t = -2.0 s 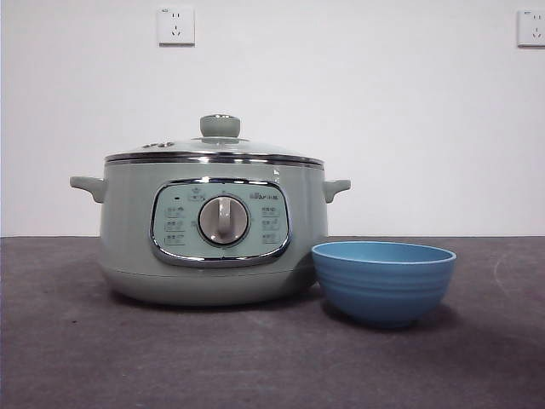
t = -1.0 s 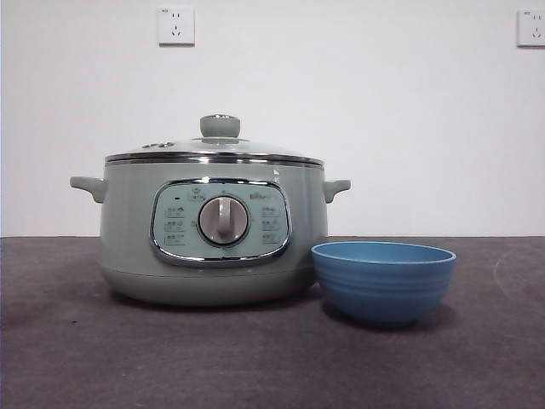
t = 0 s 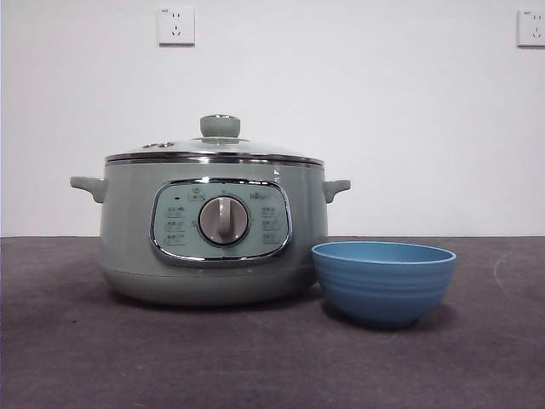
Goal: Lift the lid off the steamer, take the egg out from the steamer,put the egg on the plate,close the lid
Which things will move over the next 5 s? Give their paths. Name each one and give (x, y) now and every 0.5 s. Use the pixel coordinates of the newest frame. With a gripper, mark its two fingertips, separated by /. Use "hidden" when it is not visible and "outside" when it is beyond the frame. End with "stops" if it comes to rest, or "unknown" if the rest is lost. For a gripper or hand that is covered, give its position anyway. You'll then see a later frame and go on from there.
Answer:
glass lid with green knob: (215, 147) (215, 147) (215, 147) (215, 147) (215, 147) (215, 147) (215, 147) (214, 138) (209, 98) hidden hidden
left black gripper: outside outside outside (163, 32)/(218, 8) (189, 79)/(243, 63) (203, 127)/(253, 115) (205, 138)/(251, 130) (207, 127)/(242, 123) (198, 78)/(234, 73) outside outside
right black gripper: outside outside outside outside outside outside outside outside outside (397, 1)/(447, 13) (219, 49)/(290, 102)

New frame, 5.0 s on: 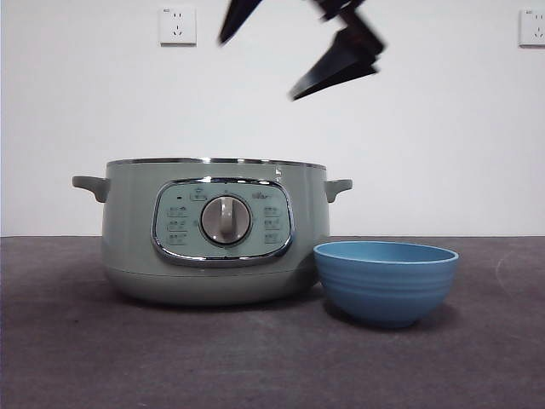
brown egg: hidden hidden hidden hidden (334, 0) (407, 70) (386, 186) (368, 258) hidden hidden hidden
right black gripper: (221, 43)/(291, 98) (191, 192)/(265, 205) (186, 226)/(255, 236) (199, 234)/(241, 240) outside (389, 89)/(430, 104) (353, 194)/(393, 208) (334, 268)/(374, 279) (340, 290)/(380, 297) (327, 231)/(378, 239) outside

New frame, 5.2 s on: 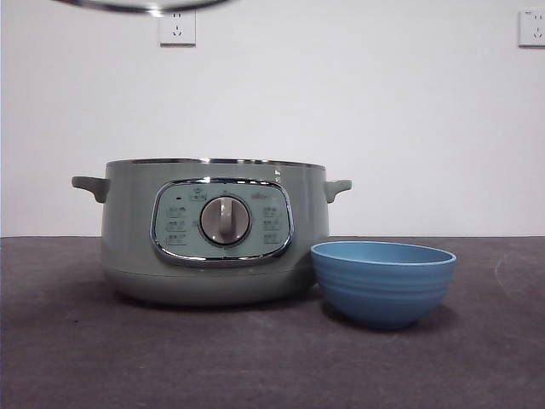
glass lid with green knob: (143, 0) (195, 51) (213, 111) (207, 133) (204, 135) (208, 136) (214, 142) (218, 147) stops
left black gripper: outside outside (208, 88)/(245, 88) (202, 114)/(239, 113) (199, 116)/(236, 114) (202, 119)/(239, 118) (207, 129)/(244, 127) (209, 137)/(246, 134) (206, 139)/(252, 136) (199, 128)/(253, 122) (186, 95)/(239, 83)

